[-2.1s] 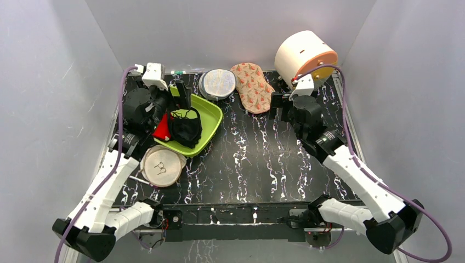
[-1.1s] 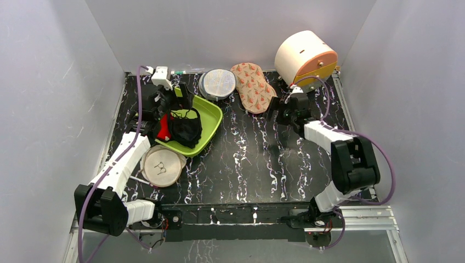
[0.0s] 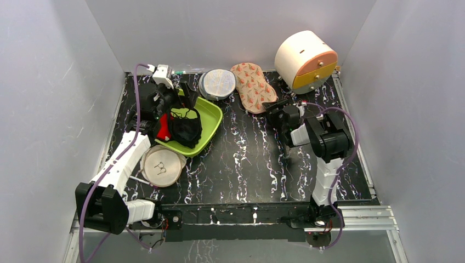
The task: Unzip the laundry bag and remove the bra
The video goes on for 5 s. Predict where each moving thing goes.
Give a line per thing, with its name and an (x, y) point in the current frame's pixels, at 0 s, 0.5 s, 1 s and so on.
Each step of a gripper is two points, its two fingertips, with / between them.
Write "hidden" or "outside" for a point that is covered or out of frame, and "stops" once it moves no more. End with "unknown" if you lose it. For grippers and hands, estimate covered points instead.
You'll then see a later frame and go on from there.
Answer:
pink patterned laundry bag: (253, 87) (253, 88) (255, 102) (253, 116) (251, 128) (251, 127) (251, 125) stops
robot's left gripper: (179, 89)/(198, 92) (181, 91)/(199, 94) (186, 94)/(203, 97) (219, 116)/(231, 130) (247, 139)/(248, 154) (253, 140)/(253, 150) (257, 141)/(257, 141) (256, 133)/(256, 133) (254, 123)/(254, 123) stops
robot's right gripper: (264, 104)/(267, 113) (261, 107)/(261, 108) (269, 120)/(269, 121) (273, 131)/(273, 131) (272, 139)/(272, 140) (272, 139)/(272, 139) (272, 129)/(275, 132) (280, 108)/(292, 110) (265, 130)/(278, 116) (256, 127)/(261, 116) (256, 121)/(259, 111)

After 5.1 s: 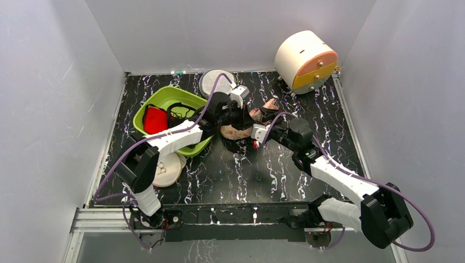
robot's right gripper: (255, 119)/(258, 109) (257, 117)/(261, 110) (258, 114)/(261, 110) (260, 126)/(264, 118) (259, 121)/(261, 116) (261, 125)/(272, 117) (257, 122)/(264, 122) (257, 124)/(261, 124) (258, 120)/(261, 120) (258, 118)/(259, 118) (263, 118)/(263, 118)

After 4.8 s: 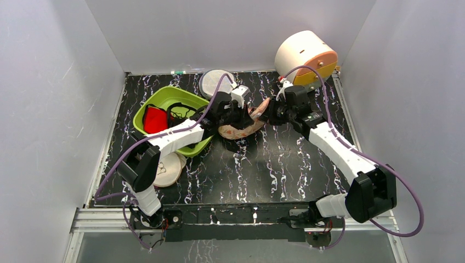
pink patterned laundry bag: (245, 122) (245, 124) (248, 127) (247, 129) (250, 127) (253, 129) (248, 135) (246, 134) (244, 134) (247, 135) (242, 139)
robot's left gripper: (254, 122)/(254, 122) (256, 125)/(256, 125) (258, 130)/(258, 130) (256, 128)/(267, 141) (259, 128)/(263, 132) (257, 144)/(257, 144) (245, 155)/(249, 161) (253, 149)/(265, 162) (257, 149)/(261, 153) (249, 161)/(249, 161) (241, 166)/(241, 166)
robot's right gripper: (260, 118)/(260, 118) (267, 118)/(267, 118) (278, 111)/(278, 111) (270, 115)/(270, 115) (271, 125)/(271, 125) (278, 136)/(278, 136) (274, 148)/(274, 148) (270, 151)/(270, 151) (270, 151)/(270, 151) (274, 148)/(274, 148) (265, 148)/(266, 148)

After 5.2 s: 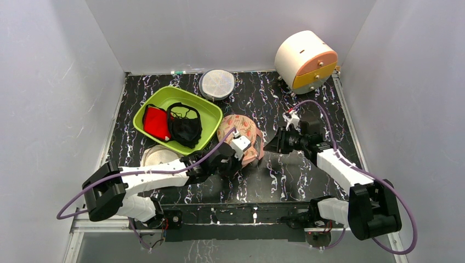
robot's left gripper: (241, 166)/(242, 166) (238, 170)/(239, 170) (239, 169)/(239, 169) (239, 170)/(239, 170) (239, 170)/(239, 170) (238, 171)/(238, 171) (237, 171)/(237, 171) (234, 172)/(234, 172) (228, 170)/(235, 179) (235, 158)/(246, 168) (238, 155)/(250, 166)
robot's right gripper: (264, 148)/(265, 148) (257, 160)/(259, 159) (251, 163)/(254, 162) (251, 162)/(252, 161) (251, 162)/(252, 161) (252, 162)/(252, 162) (253, 161)/(253, 161) (253, 157)/(253, 157) (252, 157)/(252, 157) (251, 159)/(251, 159) (250, 161)/(250, 161)

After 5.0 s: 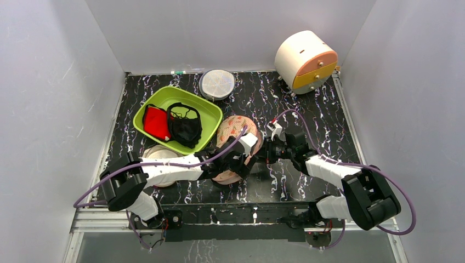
pink patterned laundry bag: (236, 149) (238, 148) (236, 152) (236, 155) (236, 160) (237, 161) (236, 161) (238, 157) (246, 145) (244, 146) (242, 145)
robot's left gripper: (236, 155)/(249, 167) (241, 159)/(244, 162) (236, 164)/(236, 165) (231, 169)/(233, 172) (249, 155)/(257, 165) (258, 152)/(261, 156) (253, 157)/(253, 157) (250, 159)/(250, 159) (251, 149)/(258, 159) (261, 148)/(271, 160) (259, 157)/(259, 157)
robot's right gripper: (250, 160)/(250, 160) (251, 162)/(251, 162) (256, 157)/(256, 157) (263, 150)/(263, 150) (265, 152)/(265, 152) (265, 153)/(265, 153) (268, 151)/(268, 151) (276, 148)/(276, 148) (279, 146)/(279, 146) (268, 155)/(268, 155) (268, 156)/(268, 156)

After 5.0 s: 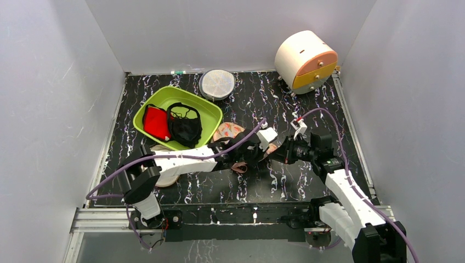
pink patterned laundry bag: (242, 145) (235, 151) (232, 153) (236, 152) (241, 149) (247, 146) (251, 149) stops
robot's left gripper: (262, 156)/(262, 156) (250, 160)/(250, 160) (245, 160)/(245, 161) (246, 162)/(246, 163) (245, 164)/(245, 164) (257, 159)/(257, 159) (269, 156)/(275, 167) (244, 127)/(258, 142) (186, 89)/(207, 94) (174, 100)/(195, 101) (174, 99)/(195, 102)
robot's right gripper: (268, 156)/(268, 156) (269, 154)/(269, 154) (265, 154)/(265, 154) (265, 154)/(265, 154) (264, 153)/(264, 153) (278, 126)/(290, 126) (282, 125)/(298, 125) (278, 125)/(294, 125) (271, 128)/(286, 129) (248, 145)/(262, 141) (234, 165)/(245, 154)

